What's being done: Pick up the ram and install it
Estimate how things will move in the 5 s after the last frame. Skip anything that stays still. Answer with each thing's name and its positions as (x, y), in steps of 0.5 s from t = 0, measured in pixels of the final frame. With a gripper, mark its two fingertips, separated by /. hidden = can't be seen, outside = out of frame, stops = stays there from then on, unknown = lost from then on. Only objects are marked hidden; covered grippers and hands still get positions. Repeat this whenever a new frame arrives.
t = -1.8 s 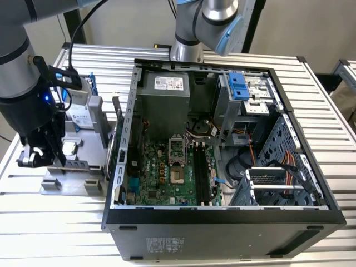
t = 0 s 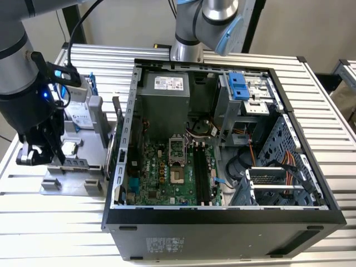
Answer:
RAM stick: (62, 163) (62, 163) (61, 162) (61, 162) (61, 161) (60, 160) (60, 159) (59, 159) stops

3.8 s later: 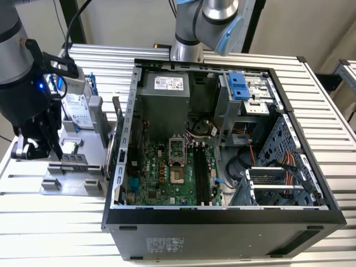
RAM stick: (59, 158) (59, 157) (58, 157) (58, 156) (57, 155) (57, 154) (56, 153) (55, 152) (55, 151) (54, 149) (53, 148)
black robot gripper: (60, 159)/(61, 156) (60, 158)/(60, 155) (60, 158)/(60, 155) (59, 157)/(60, 154) (59, 157)/(60, 153) (58, 155)/(59, 152) (58, 154)/(58, 151) (57, 153)/(58, 150) (56, 152)/(57, 148) stops

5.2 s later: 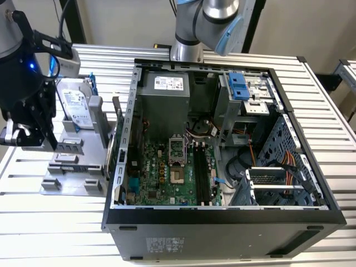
RAM stick: (52, 148) (52, 147) (51, 146) (50, 144) (50, 143) (49, 142) (48, 141) (47, 139) (46, 138) (45, 137) (44, 136)
black robot gripper: (55, 149)/(55, 146) (54, 148)/(54, 145) (53, 147)/(54, 143) (53, 145)/(53, 142) (52, 144)/(52, 141) (51, 143)/(52, 140) (51, 141)/(51, 138) (50, 140)/(50, 137) (49, 139)/(49, 135) (48, 137)/(49, 134) (47, 136)/(48, 133)

